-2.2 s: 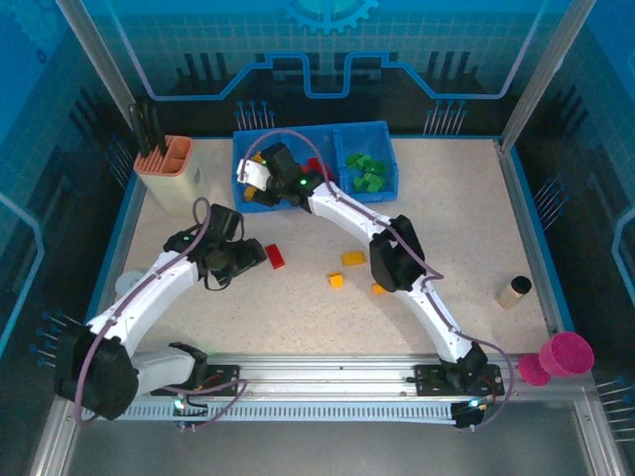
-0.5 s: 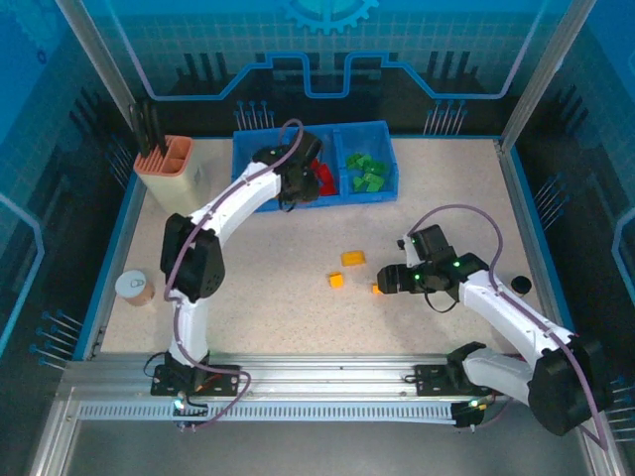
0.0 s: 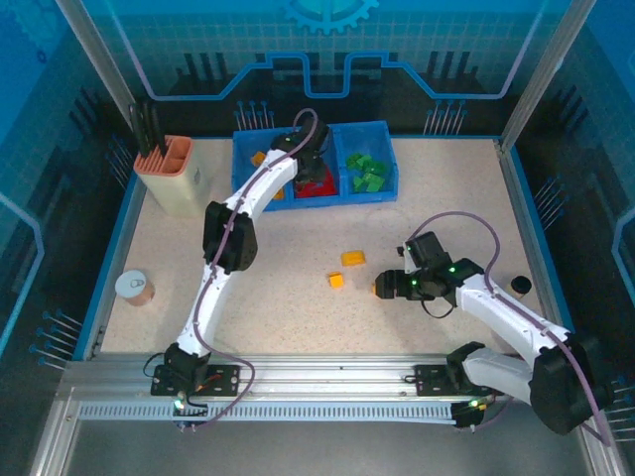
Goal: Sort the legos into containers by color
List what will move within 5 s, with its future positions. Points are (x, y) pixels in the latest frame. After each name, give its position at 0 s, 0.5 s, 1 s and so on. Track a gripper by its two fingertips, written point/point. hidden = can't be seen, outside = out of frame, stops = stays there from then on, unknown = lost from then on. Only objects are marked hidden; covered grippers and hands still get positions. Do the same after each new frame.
small yellow lego brick: (379, 289) hidden (380, 289) hidden hidden hidden hidden hidden hidden (261, 196) (261, 196)
robot's left gripper: (304, 178)/(313, 177) (302, 179)/(315, 177) (311, 158)/(327, 155) (310, 135)/(329, 130) (244, 144)/(264, 134) (200, 179)/(221, 168) (206, 201)/(227, 191) (207, 202)/(228, 192) (205, 220)/(228, 212) (269, 266)/(293, 264) (299, 281)/(324, 277)
robot's right gripper: (381, 288)/(406, 289) (377, 293)/(402, 293) (367, 285)/(391, 285) (370, 286)/(380, 285) (348, 244)/(358, 241) (276, 182)/(284, 177) (245, 188)/(251, 180) (245, 194)/(252, 183) (243, 192)/(254, 174) (265, 164)/(286, 141) (354, 199)/(385, 186)

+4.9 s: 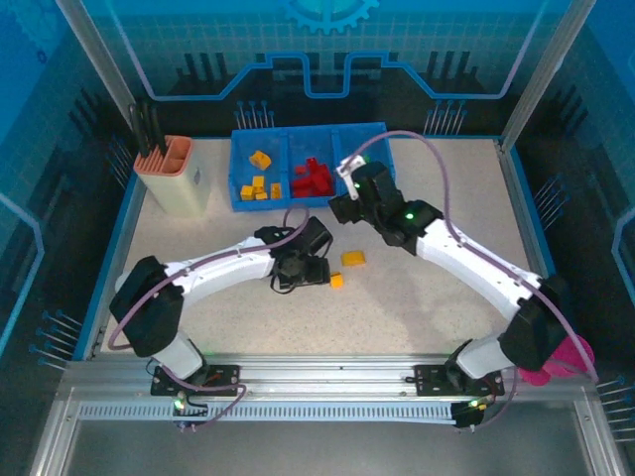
square yellow lego brick: (335, 281) (335, 281) (337, 281) (318, 253) (298, 220) (277, 186) hidden hidden hidden (275, 171) (275, 171)
robot's left gripper: (296, 281)/(321, 278) (319, 278)/(344, 274) (328, 282)/(343, 279) (317, 267)/(327, 265) (266, 184)/(276, 181) (257, 164)/(266, 162) (257, 166)/(266, 163) (251, 168)/(266, 162) (272, 129)/(296, 135) (315, 238)/(327, 255) (348, 252)/(357, 270)
robot's right gripper: (338, 198)/(368, 181) (394, 209)/(426, 205) (401, 212)/(432, 211) (404, 216)/(435, 215) (401, 224)/(431, 224) (400, 223)/(429, 223) (392, 222)/(420, 221) (384, 217)/(412, 215) (382, 212)/(413, 207) (413, 204)/(450, 204) (415, 220)/(451, 222)

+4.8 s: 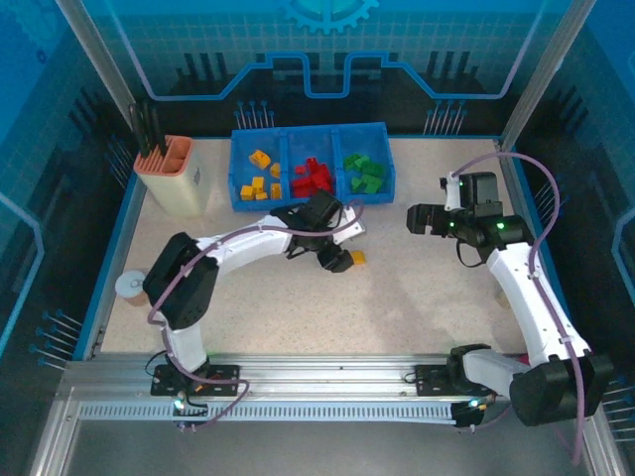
long yellow lego brick: (353, 258) (356, 256) (358, 254) (359, 254) (355, 253) hidden hidden hidden hidden (273, 168) (273, 168)
robot's left gripper: (338, 244)/(348, 262) (352, 252)/(361, 269) (356, 249)/(364, 264) (349, 253)/(357, 267) (354, 255)/(357, 260) (292, 194)/(297, 196) (259, 163)/(265, 164) (262, 162)/(267, 163) (255, 160)/(268, 161) (224, 165)/(256, 169) (199, 235)/(234, 234)
robot's right gripper: (414, 217)/(450, 218) (415, 223)/(451, 225) (415, 224)/(452, 226) (415, 224)/(451, 226) (415, 224)/(451, 226) (408, 226)/(442, 229) (409, 224)/(444, 227) (411, 221)/(446, 224) (411, 221)/(446, 224) (406, 218)/(440, 218) (400, 217)/(434, 213)

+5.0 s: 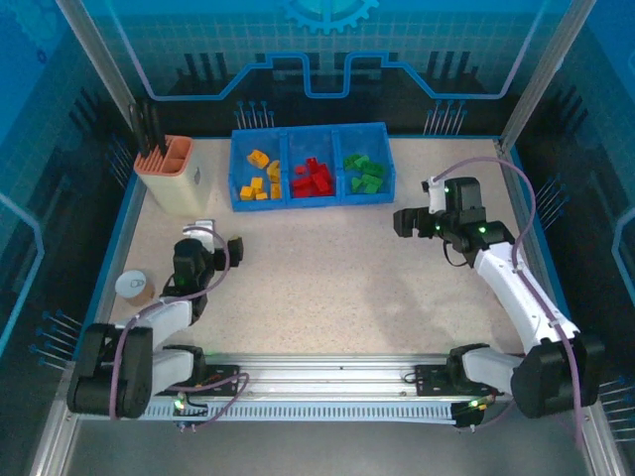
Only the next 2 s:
robot's left gripper: (200, 237)/(234, 237) (204, 230)/(237, 229) (208, 218)/(240, 218) stops
robot's right gripper: (399, 218)/(433, 214) (403, 233)/(438, 225) (414, 239)/(450, 234) (404, 232)/(437, 224) (406, 221)/(439, 214)

